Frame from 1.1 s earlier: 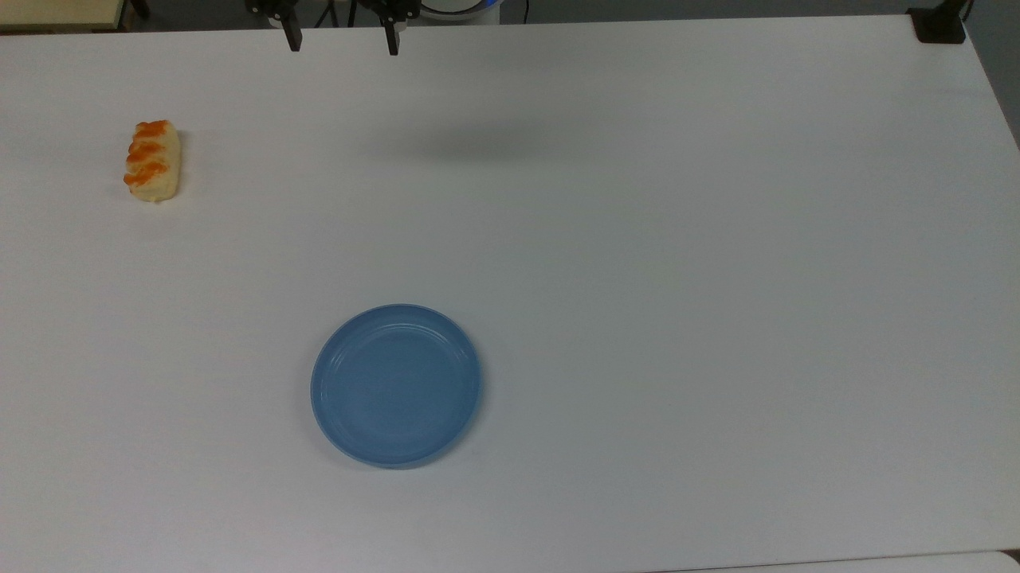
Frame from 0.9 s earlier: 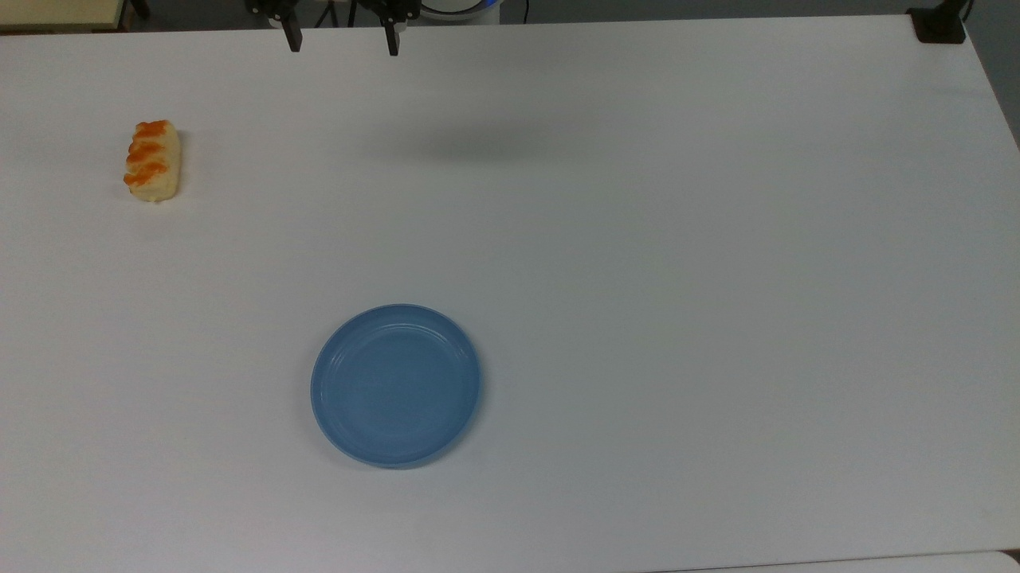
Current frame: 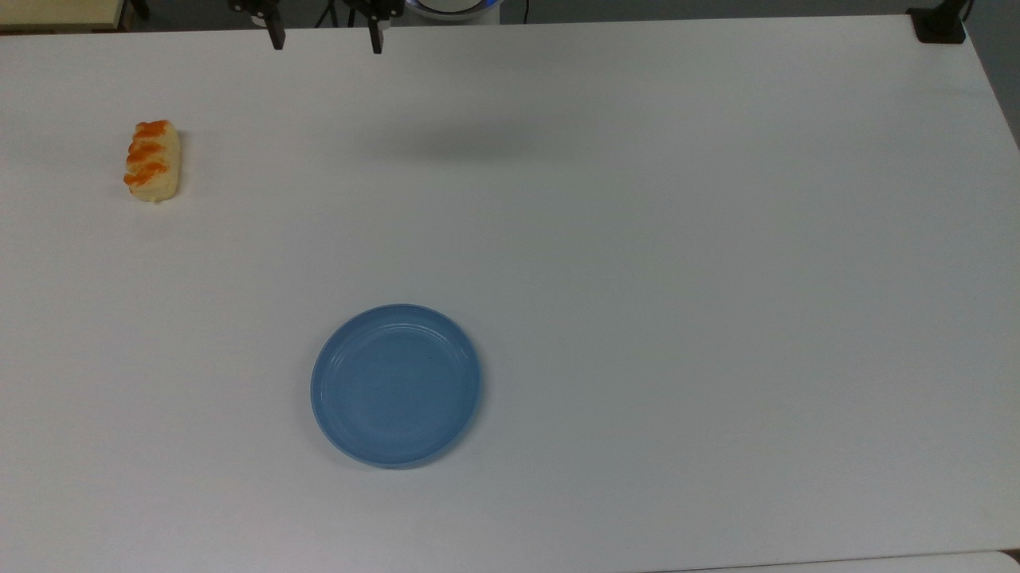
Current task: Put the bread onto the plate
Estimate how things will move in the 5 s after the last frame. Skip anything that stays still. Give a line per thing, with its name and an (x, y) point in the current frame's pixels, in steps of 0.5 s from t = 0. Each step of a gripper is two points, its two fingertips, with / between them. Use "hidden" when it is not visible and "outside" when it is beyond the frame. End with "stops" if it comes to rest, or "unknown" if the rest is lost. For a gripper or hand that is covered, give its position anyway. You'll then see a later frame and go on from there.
golden bread: (153, 161) (153, 161) (153, 161) (153, 161) (153, 161) (153, 161) (147, 184) (187, 233) (299, 314) (377, 379) (393, 393)
gripper: (281, 48)/(371, 52) (189, 39)/(280, 42) (118, 80)/(199, 79) (125, 155)/(199, 156) (110, 149)/(181, 154) (121, 156)/(182, 161) (126, 166)/(168, 176) (178, 215)/(224, 227) (296, 312)/(344, 325) (362, 371)/(412, 379) (355, 371)/(428, 381)

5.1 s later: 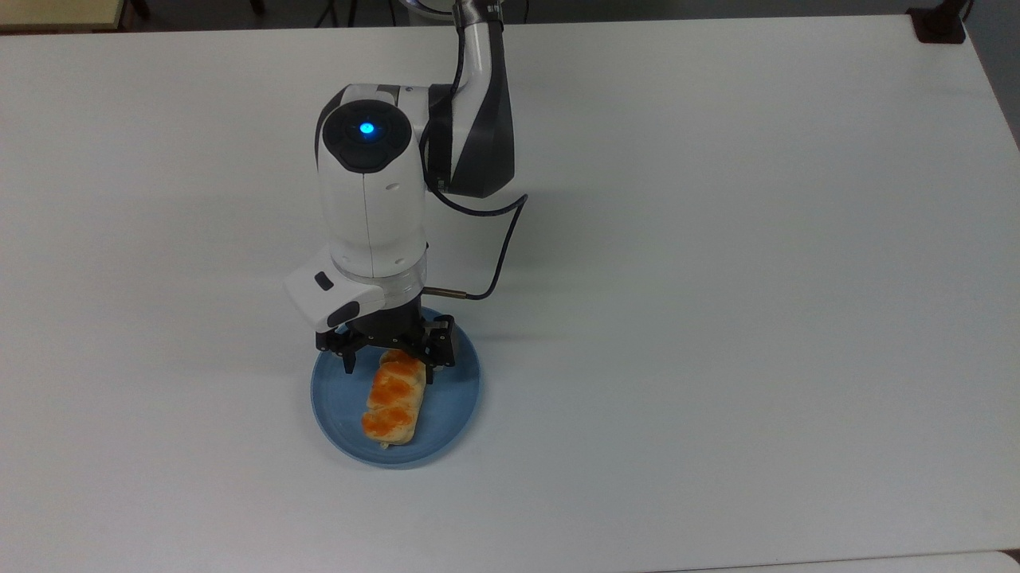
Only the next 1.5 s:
gripper: (355, 372)/(428, 381) (290, 293)/(370, 312) (226, 50)/(310, 77) outside

